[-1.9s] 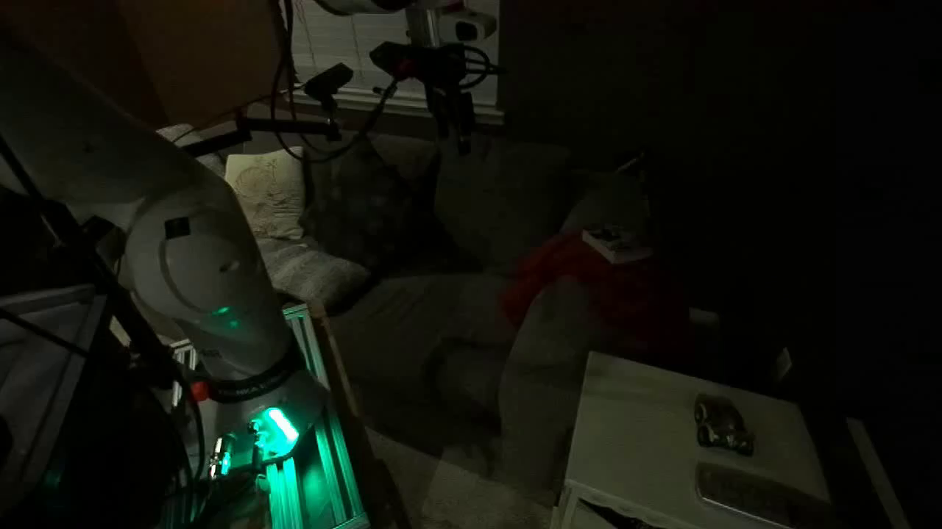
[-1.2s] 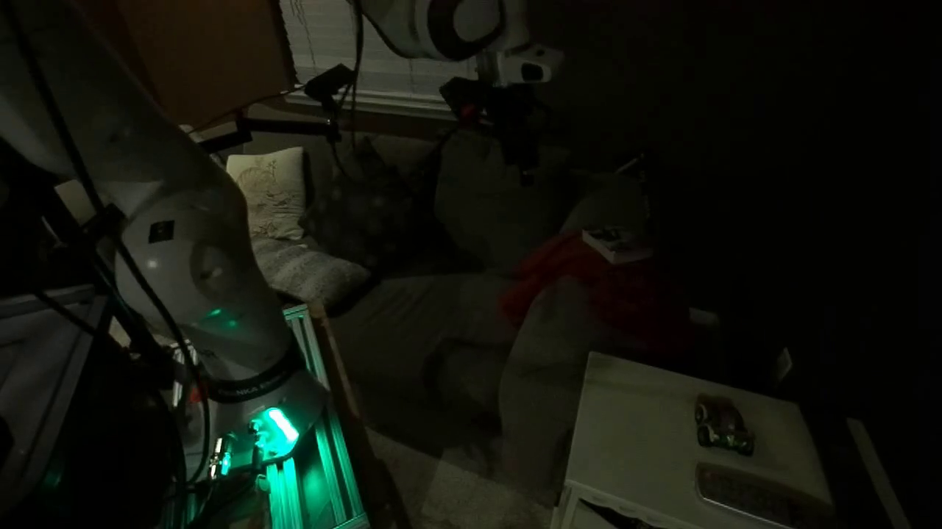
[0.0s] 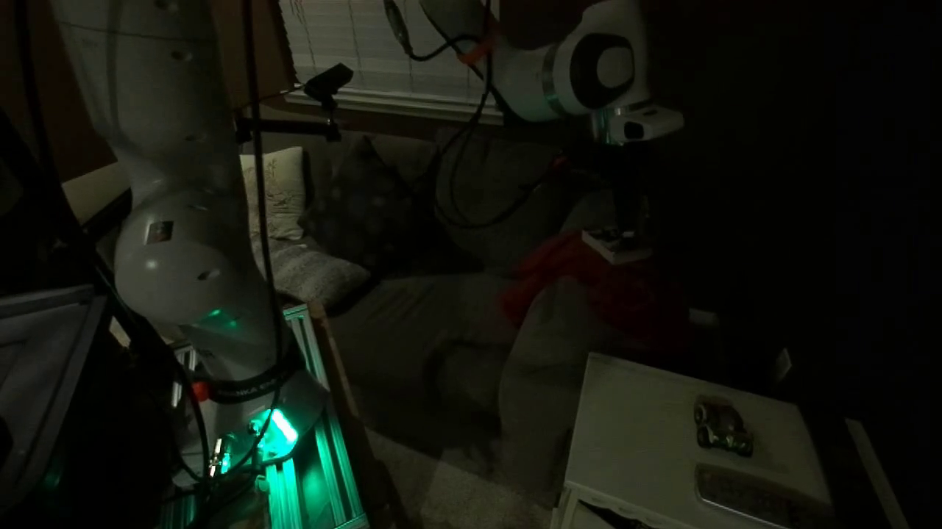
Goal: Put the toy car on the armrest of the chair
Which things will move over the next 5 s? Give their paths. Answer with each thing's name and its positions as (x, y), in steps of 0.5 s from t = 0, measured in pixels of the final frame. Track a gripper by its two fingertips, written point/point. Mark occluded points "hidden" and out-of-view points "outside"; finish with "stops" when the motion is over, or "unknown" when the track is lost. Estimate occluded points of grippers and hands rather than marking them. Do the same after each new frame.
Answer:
gripper: (632, 248)/(632, 230) (694, 307)/(706, 292) (720, 346)/(739, 335) (682, 336)/(704, 345) (668, 339)/(703, 356) (668, 336)/(709, 352) (699, 357)/(752, 372) (746, 386)/(816, 394) (718, 415)/(788, 425) (690, 409)/(753, 420) (685, 414)/(747, 427)

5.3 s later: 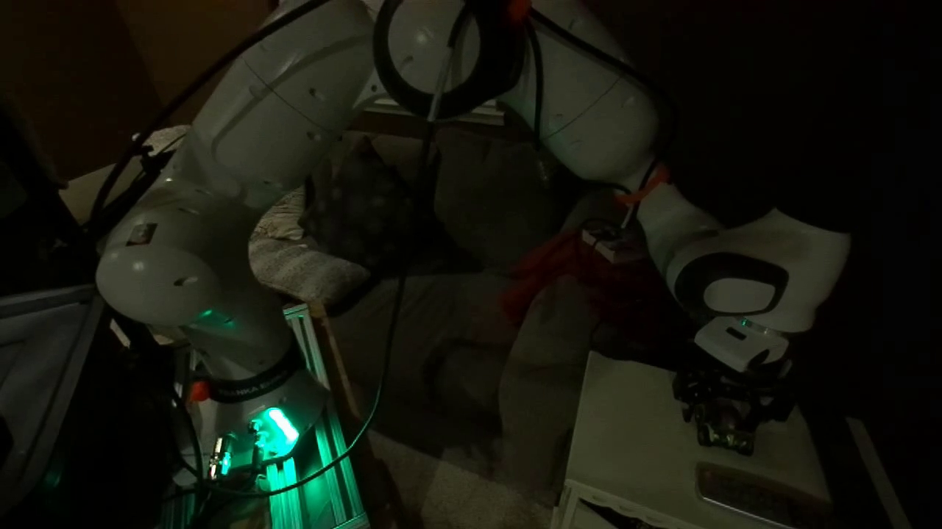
toy car: (724, 425) (715, 414) (675, 369) (618, 307) (576, 285) (569, 262) (561, 240) (555, 223) (557, 220) (586, 222) (627, 238)
gripper: (688, 418)/(746, 431) (702, 423)/(746, 433) (666, 363)/(703, 366) (605, 309)/(632, 307) (580, 308)/(604, 305) (571, 290)/(593, 284) (551, 233)/(570, 223) (540, 226)/(557, 216) (554, 225)/(573, 216) (582, 218)/(603, 207) (626, 237)/(650, 225)

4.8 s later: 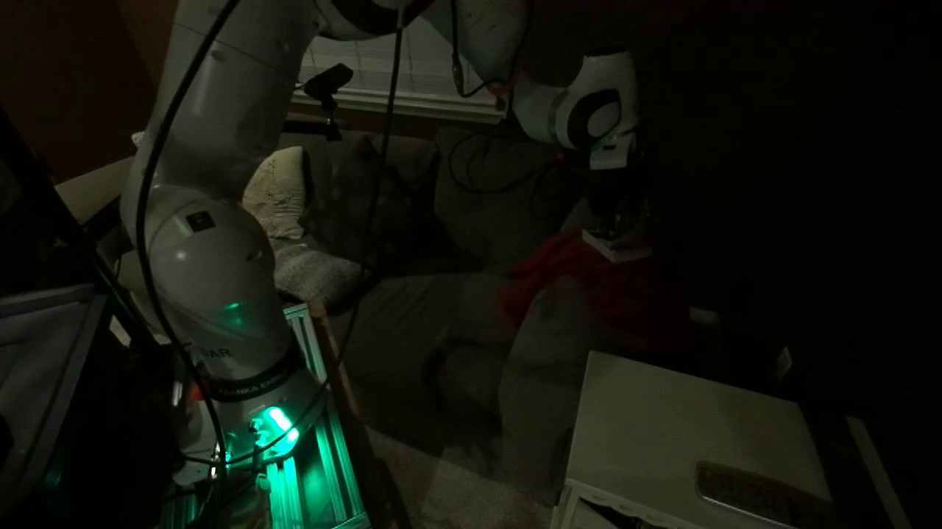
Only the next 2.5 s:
toy car: (618, 228) (640, 253) (632, 258) (622, 262) stops
gripper: (610, 226)/(633, 214) (633, 252)/(659, 241) (624, 266)/(650, 257) (610, 265)/(635, 256) (609, 254)/(635, 245) (604, 256)/(639, 243)

